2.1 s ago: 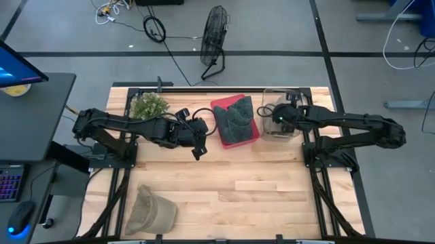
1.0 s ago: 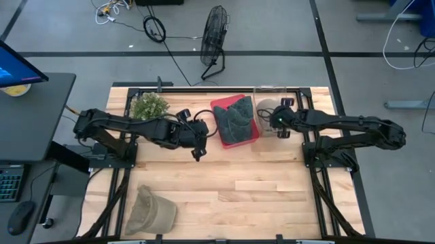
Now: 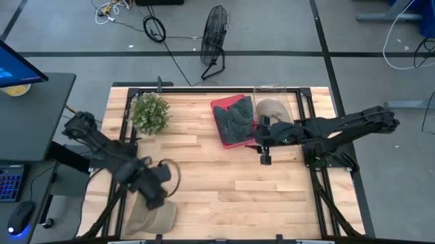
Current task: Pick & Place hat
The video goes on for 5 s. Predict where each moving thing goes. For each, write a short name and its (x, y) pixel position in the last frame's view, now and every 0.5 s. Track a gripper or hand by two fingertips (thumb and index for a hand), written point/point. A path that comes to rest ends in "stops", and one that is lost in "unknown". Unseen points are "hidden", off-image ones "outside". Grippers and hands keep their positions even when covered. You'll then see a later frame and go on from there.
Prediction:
tan baseball cap: (152, 213) (152, 213) (152, 212) (173, 188) (198, 156) (213, 138) (216, 133) (224, 121) (235, 105) (270, 84) (278, 100)
robot's left gripper: (157, 181)/(159, 191) (141, 203)/(148, 212) (149, 210)/(155, 217) (178, 193)/(178, 193) (202, 155)/(203, 155) (214, 145)/(214, 145) (217, 140)/(217, 140) (216, 137)/(218, 139) (211, 128)/(215, 134) (208, 125)/(212, 132) (207, 125)/(212, 133)
robot's right gripper: (246, 145)/(246, 137) (240, 157)/(240, 148) (238, 158)/(237, 149) (235, 158)/(234, 149) (235, 168)/(235, 159) (236, 155)/(238, 147) (231, 140)/(235, 133) (226, 141)/(227, 140) (230, 137)/(230, 136) (272, 101)/(272, 101) (279, 112)/(279, 112)

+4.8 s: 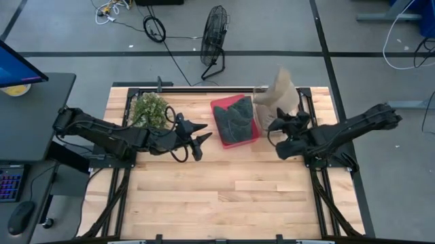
tan baseball cap: (278, 95) (277, 108) (277, 112) (277, 113) (276, 113) (274, 114) stops
robot's right gripper: (278, 108)/(278, 108) (279, 116)/(279, 116) (277, 116)/(279, 117) (263, 123)/(269, 121) (266, 116)/(271, 113) (287, 112)/(288, 111) (275, 103)/(275, 103) (276, 99)/(276, 99) (283, 98)/(283, 98) (273, 105)/(273, 105) (275, 109)/(275, 109)

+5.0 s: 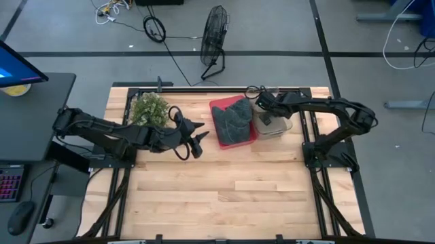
human hand: outside outside outside outside outside outside outside outside outside (0, 224)/(5, 213) (1, 217)/(22, 204)
robot's left gripper: (205, 124)/(209, 132) (196, 115)/(201, 122) (172, 116)/(177, 123) (174, 125)/(177, 132) (170, 129)/(172, 136) (169, 131)/(170, 138) (171, 134)/(171, 142) (172, 141)/(173, 148) stops
robot's right gripper: (275, 109)/(275, 109) (278, 107)/(279, 107) (276, 118)/(277, 118) (272, 134)/(272, 134) (275, 138)/(275, 137) (278, 141)/(278, 141) (273, 144)/(273, 144) stops

